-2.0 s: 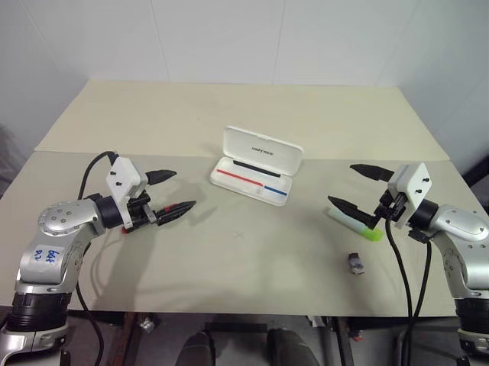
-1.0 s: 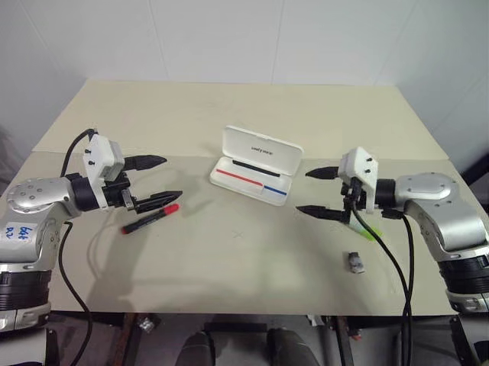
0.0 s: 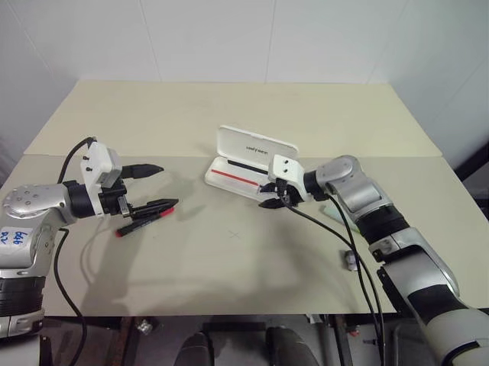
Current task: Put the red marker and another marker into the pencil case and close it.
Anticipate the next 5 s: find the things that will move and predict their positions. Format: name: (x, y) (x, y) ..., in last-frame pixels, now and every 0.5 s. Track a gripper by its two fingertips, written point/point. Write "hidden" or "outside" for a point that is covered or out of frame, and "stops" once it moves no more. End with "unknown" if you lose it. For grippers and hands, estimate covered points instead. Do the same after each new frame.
white pencil case: (251, 165) (249, 166) (246, 167) (255, 180) (264, 212) (267, 212) stops
left gripper: (164, 169)/(179, 201) (160, 170)/(176, 201) (158, 167)/(176, 200) (162, 168)/(179, 201) (169, 173)/(185, 205) (165, 174)/(181, 206) (161, 176)/(177, 207) (150, 178)/(167, 210) (143, 191)/(157, 217) (137, 205)/(147, 224) (133, 217)/(139, 226)
right gripper: (260, 191)/(258, 205) (264, 196)/(263, 207) (268, 198)/(267, 205) (281, 212)/(280, 219) (295, 244)/(294, 252) (293, 229)/(293, 244) (292, 215)/(293, 236) (295, 190)/(296, 226) (292, 180)/(292, 220) (289, 170)/(288, 213) (288, 162)/(285, 207)

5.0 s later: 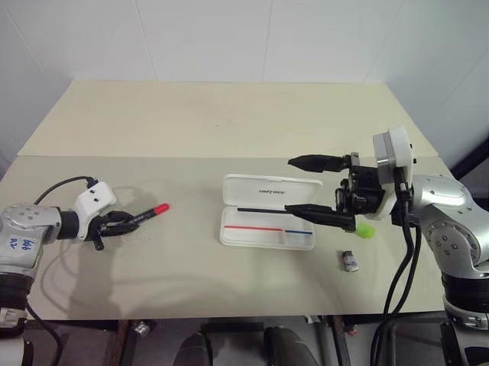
black marker with red cap: (139, 219) (172, 214) (204, 210) (250, 212) (268, 215) (269, 217) (267, 217) (267, 218) (266, 219) stops
left gripper: (133, 217)/(139, 226) (165, 212)/(170, 222) (197, 206)/(200, 217) (240, 208)/(243, 219) (258, 211)/(259, 221) (263, 210)/(264, 227) (268, 201)/(267, 235) (243, 181)/(243, 218) (213, 159)/(215, 200) (206, 160)/(210, 201) (198, 162)/(202, 203)
right gripper: (288, 162)/(285, 207) (290, 165)/(287, 209) (293, 169)/(288, 210) (321, 184)/(313, 221) (326, 185)/(315, 222) (326, 181)/(314, 218) (327, 180)/(314, 217) (343, 193)/(331, 224) (358, 204)/(348, 230) (365, 200)/(356, 223) (353, 216)/(348, 230)

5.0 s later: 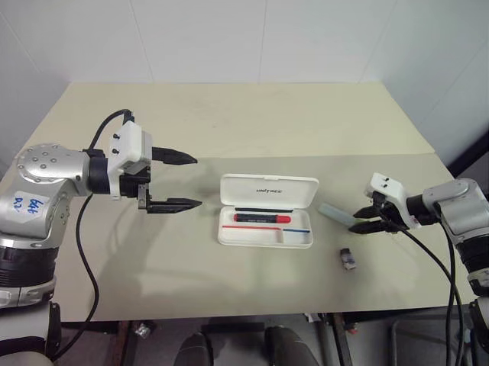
pale highlighter with green cap: (345, 219) (343, 219) (341, 219) (298, 227) (270, 230) (253, 232) stops
left gripper: (198, 162)/(202, 203) (196, 169)/(200, 209) (195, 176)/(197, 215) (187, 189)/(190, 228) (182, 197)/(185, 235) (179, 202)/(183, 239) (183, 199)/(186, 237) (204, 198)/(205, 238) (223, 200)/(222, 241) (227, 208)/(225, 249) (223, 209)/(222, 248)
right gripper: (353, 216)/(348, 230) (352, 215)/(349, 230) (351, 213)/(350, 230) (308, 220)/(308, 236) (278, 223)/(278, 238) (257, 221)/(258, 237) (258, 209)/(258, 231) (319, 219)/(318, 250) (370, 229)/(363, 260) (374, 236)/(356, 258) (356, 243)/(342, 257)

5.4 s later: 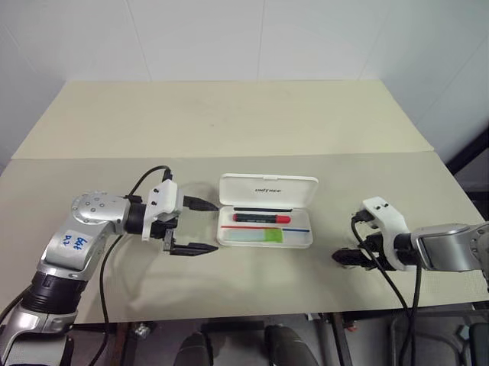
small gray eraser: (347, 259) (349, 262) (351, 266) (337, 231) (303, 239) (297, 238) stops
left gripper: (219, 209)/(219, 248) (217, 206)/(217, 245) (215, 204)/(215, 243) (215, 201)/(215, 239) (209, 200)/(210, 239) (208, 200)/(209, 239) (208, 196)/(209, 235) (197, 183)/(200, 221) (187, 184)/(190, 204) (203, 174)/(204, 179) (227, 187)/(227, 190)
right gripper: (342, 249)/(332, 256) (342, 253)/(337, 261) (342, 259)/(344, 267) (332, 225)/(333, 233) (297, 233)/(298, 242) (294, 226)/(295, 243) (281, 206)/(285, 236) (312, 184)/(308, 217) (327, 183)/(323, 218) (331, 177)/(325, 212) (329, 174)/(322, 209)

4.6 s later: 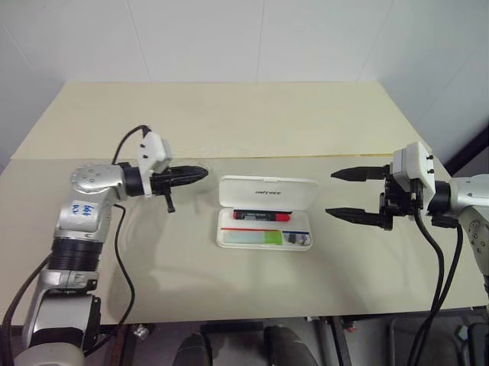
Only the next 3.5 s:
white pencil case: (267, 213) (267, 213) (267, 213) (267, 213) (266, 222) (266, 228) stops
left gripper: (208, 171)/(208, 174) (232, 191)/(232, 194) (231, 179)/(231, 182) (231, 167)/(232, 169) (244, 205)/(244, 207) (247, 224)/(247, 227) (211, 195)/(212, 203) (185, 182)/(191, 198)
right gripper: (331, 175)/(325, 210) (329, 173)/(321, 208) (327, 175)/(319, 209) (324, 175)/(316, 208) (323, 175)/(314, 208) (322, 176)/(312, 208) (325, 177)/(316, 209) (329, 173)/(320, 205)

